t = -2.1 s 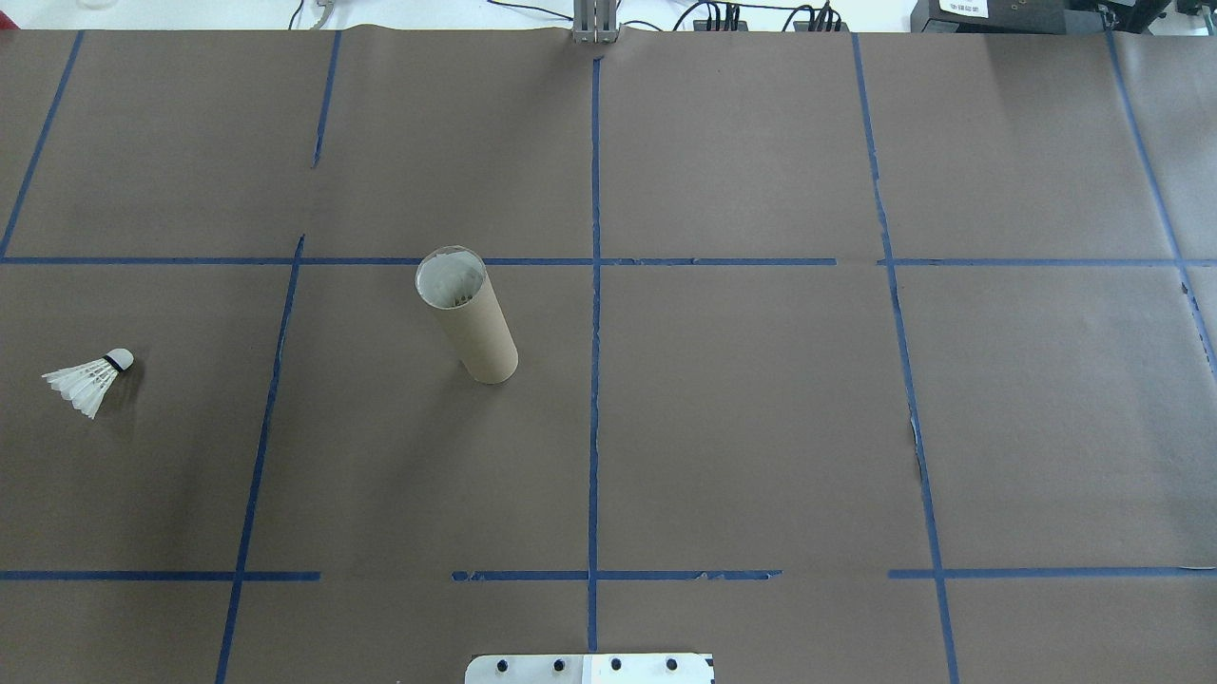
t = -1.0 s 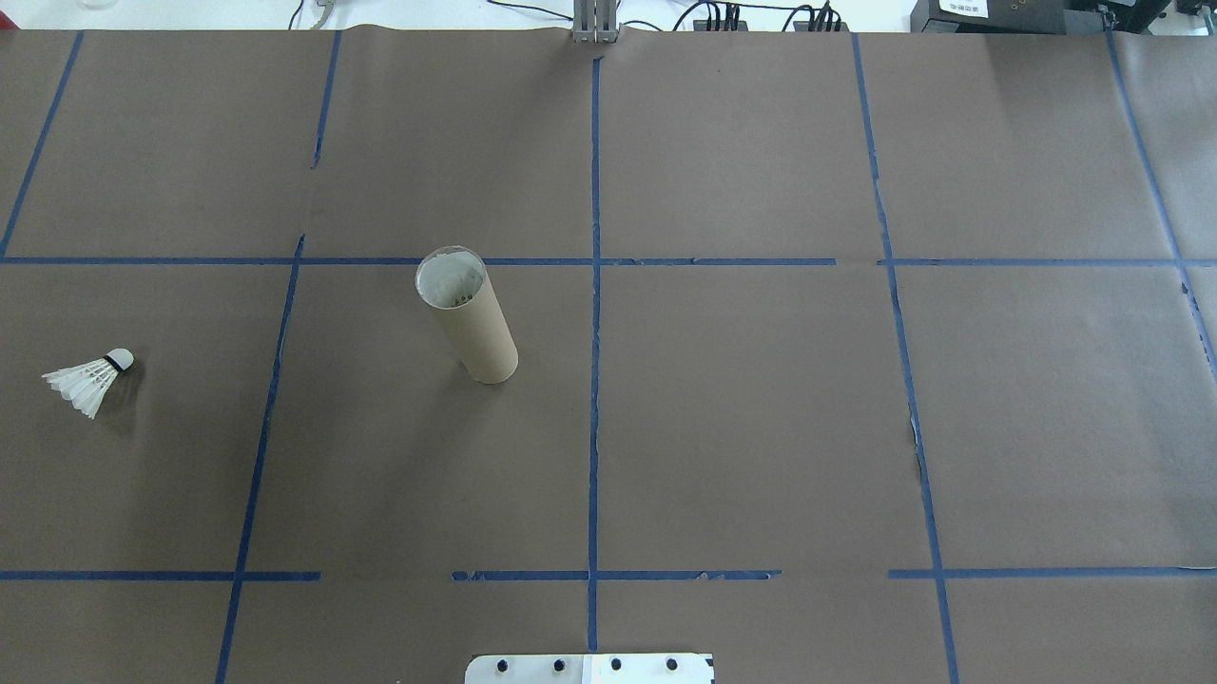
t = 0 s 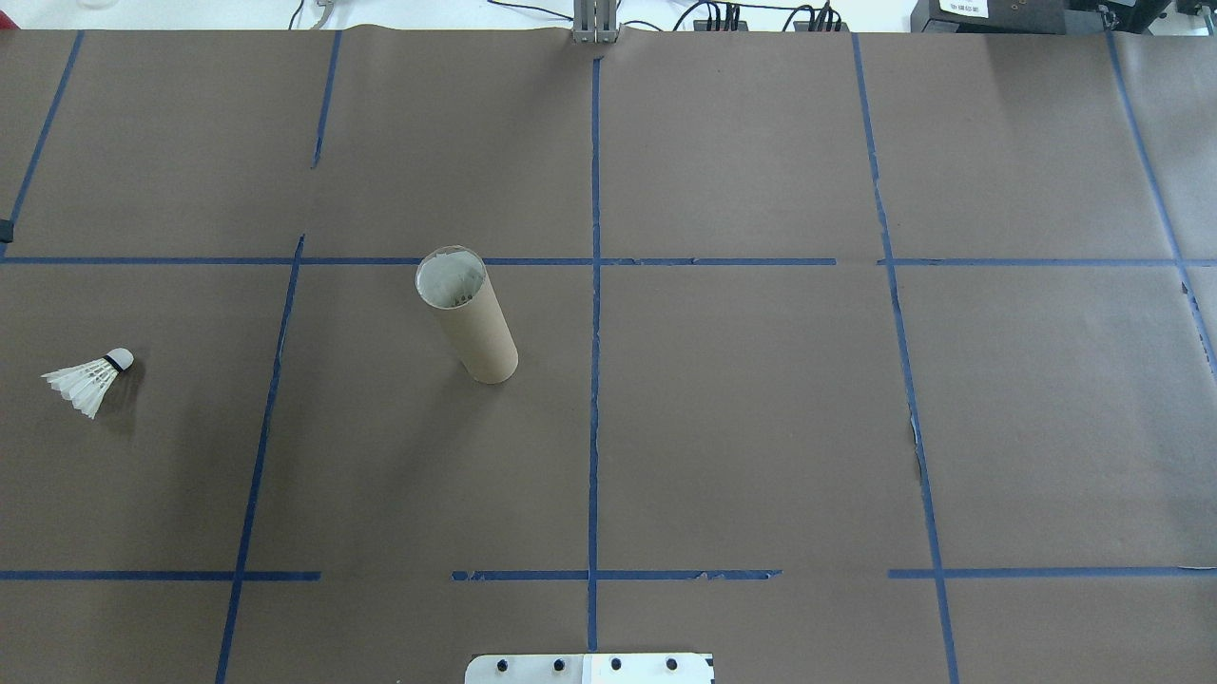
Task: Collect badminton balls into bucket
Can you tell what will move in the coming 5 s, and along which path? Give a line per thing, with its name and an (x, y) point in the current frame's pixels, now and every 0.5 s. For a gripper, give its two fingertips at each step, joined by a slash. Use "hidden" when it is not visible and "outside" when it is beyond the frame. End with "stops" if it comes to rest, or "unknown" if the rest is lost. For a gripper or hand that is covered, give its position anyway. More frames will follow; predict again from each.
white feather shuttlecock: (89, 382) (89, 382) (89, 382) (89, 382) (89, 382) (89, 382) (93, 381) (101, 380) (103, 387) (78, 342) (87, 298)
black robot gripper: (13, 232)/(0, 289) outside outside outside (50, 366)/(20, 423) (98, 353)/(69, 409) (115, 350)/(80, 394) (123, 359)/(96, 381) (127, 366)/(115, 379) (107, 321)/(99, 332) (127, 275)/(119, 288)

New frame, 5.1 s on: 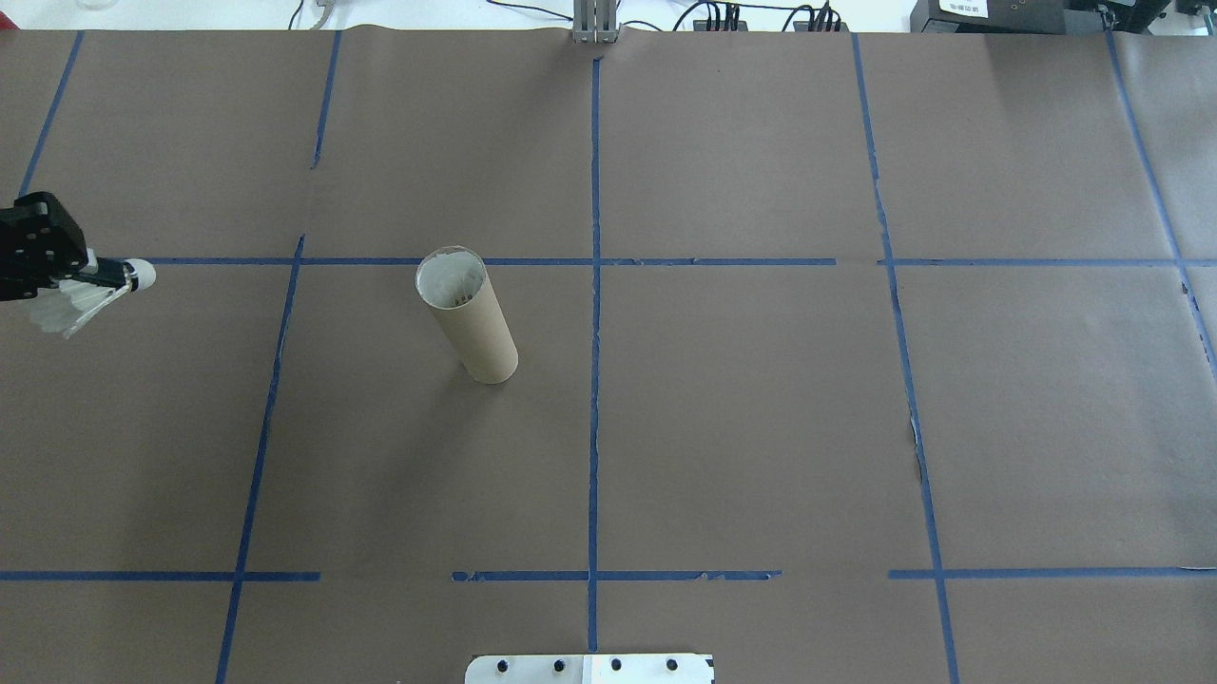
white feather shuttlecock: (88, 293) (171, 236) (270, 225) (348, 211) hidden hidden hidden hidden (449, 276) stops
black robot gripper: (129, 270)/(122, 283) (223, 215)/(214, 230) (327, 211)/(316, 224) (409, 208)/(398, 219) (449, 215)/(438, 226) (464, 249)/(453, 260) (474, 264)/(454, 277) (481, 264)/(451, 277) (452, 240)/(422, 248) (320, 180)/(300, 191) (153, 146)/(141, 160)

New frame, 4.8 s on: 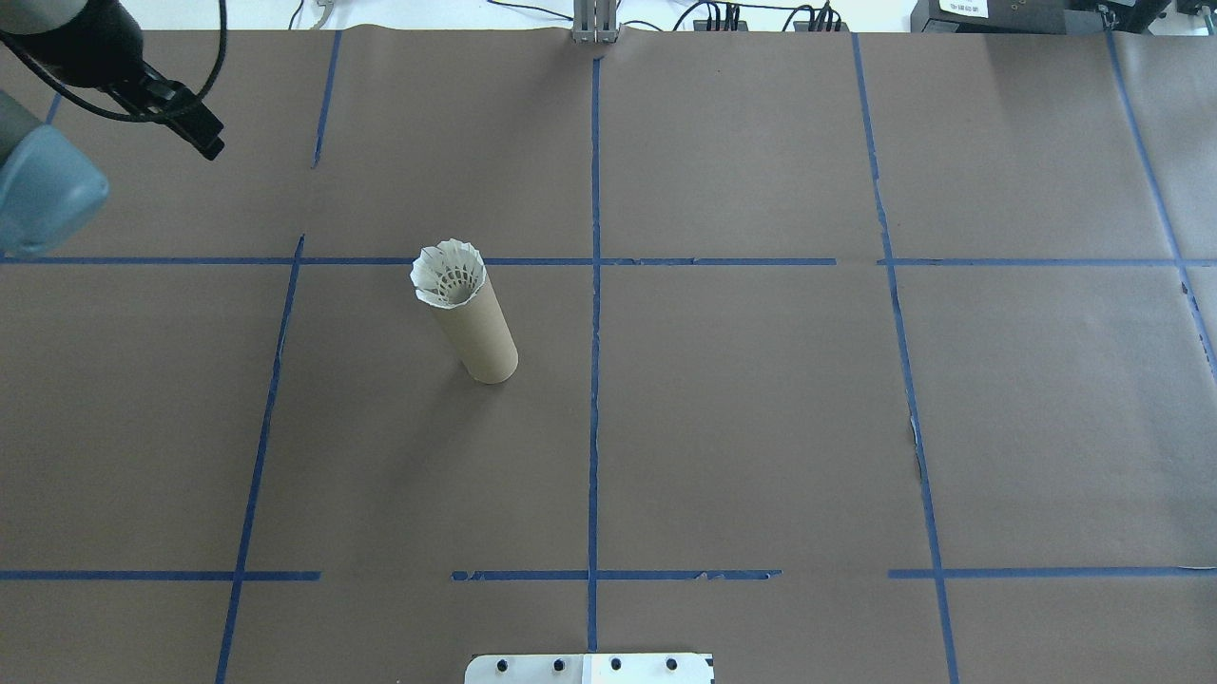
black robot gripper: (222, 144)/(209, 158) (91, 148)/(80, 161) outside outside outside outside outside outside outside outside outside

